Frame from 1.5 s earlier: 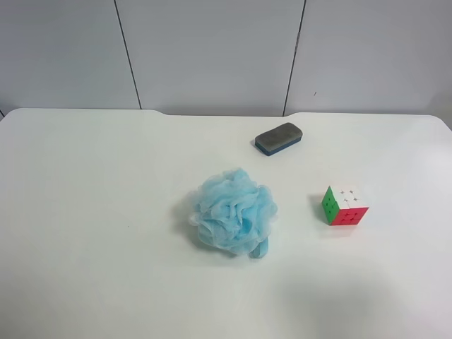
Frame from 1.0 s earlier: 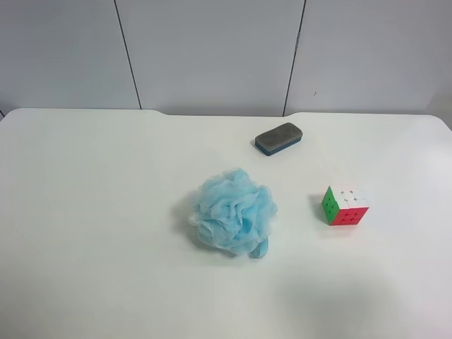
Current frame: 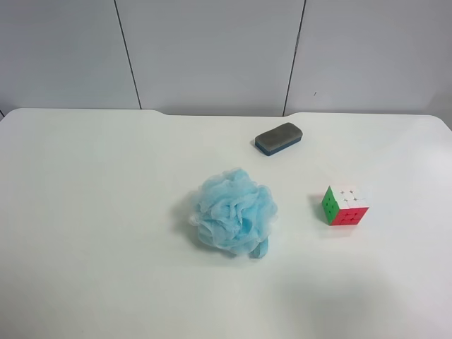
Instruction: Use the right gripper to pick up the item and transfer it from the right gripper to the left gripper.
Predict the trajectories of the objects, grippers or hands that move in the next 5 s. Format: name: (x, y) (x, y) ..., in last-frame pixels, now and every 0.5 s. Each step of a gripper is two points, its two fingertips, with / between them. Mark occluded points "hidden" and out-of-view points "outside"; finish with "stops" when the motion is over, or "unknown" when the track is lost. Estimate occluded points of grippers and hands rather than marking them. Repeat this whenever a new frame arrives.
Rubik's cube: (345, 205) (345, 205) (345, 205) (345, 205) (345, 205) (345, 205) (345, 205) (349, 204) (348, 190) (356, 150) (331, 136)
right gripper: outside outside (386, 163)/(451, 168) (365, 178)/(426, 183) (336, 196)/(391, 197) (324, 204)/(376, 201) (323, 209)/(374, 206) (334, 208)/(370, 201) (333, 194)/(370, 186) (340, 156)/(381, 148) (317, 146)/(354, 131)

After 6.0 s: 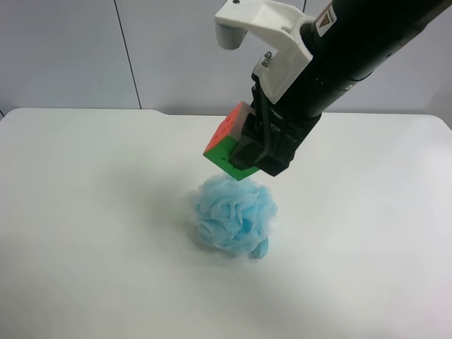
Rubik's cube: (235, 141) (207, 138) (170, 138) (152, 140) (145, 141) (139, 143) (134, 137) (129, 132) (132, 139) stops
left gripper: outside outside (92, 125)/(44, 165) (107, 119)/(61, 163) (120, 116)/(74, 160) (133, 113)/(88, 158) (135, 118)/(90, 164) (139, 106)/(95, 154) (143, 114)/(95, 158) (150, 129)/(103, 169) (153, 136)/(112, 169)
right gripper: (232, 162)/(244, 129) (203, 160)/(218, 124) (164, 164)/(181, 122) (145, 167)/(163, 124) (139, 168)/(157, 125) (132, 169)/(151, 126) (126, 164)/(146, 120) (120, 158)/(142, 114) (120, 164)/(142, 120) stops

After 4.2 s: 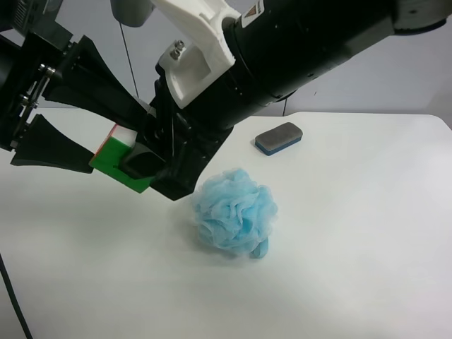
Rubik's cube: (135, 145) (133, 143) (133, 141) (133, 139) (133, 138) (133, 138) (133, 139) (132, 139) (132, 139) (133, 138) (128, 137)
left gripper: (146, 124)/(95, 164) (153, 134)/(110, 173) (154, 137)/(114, 166) (155, 139)/(117, 161) (155, 139)/(117, 160) (155, 139)/(116, 160) (154, 140)/(116, 160) (153, 140)/(116, 160) (153, 141)/(116, 160) (154, 139)/(116, 159) (149, 141)/(112, 157)
right gripper: (121, 168)/(143, 125) (119, 167)/(142, 124) (119, 166)/(142, 122) (115, 171)/(143, 115) (136, 186)/(170, 92) (225, 182)/(252, 81) outside outside (446, 311)/(451, 282) (445, 296)/(451, 269) outside

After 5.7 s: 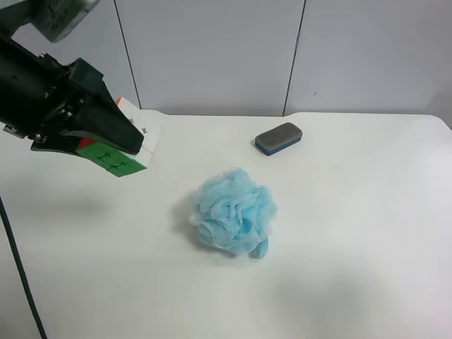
Rubik's cube: (119, 137) (81, 150) (87, 170) (96, 178) (94, 186) stops
left gripper: (140, 145)/(105, 154) (104, 160)/(72, 155) (102, 179)/(77, 170) (109, 188)/(86, 178) (115, 194)/(65, 178) (99, 182)/(43, 164) (40, 133)/(0, 120) outside outside outside outside

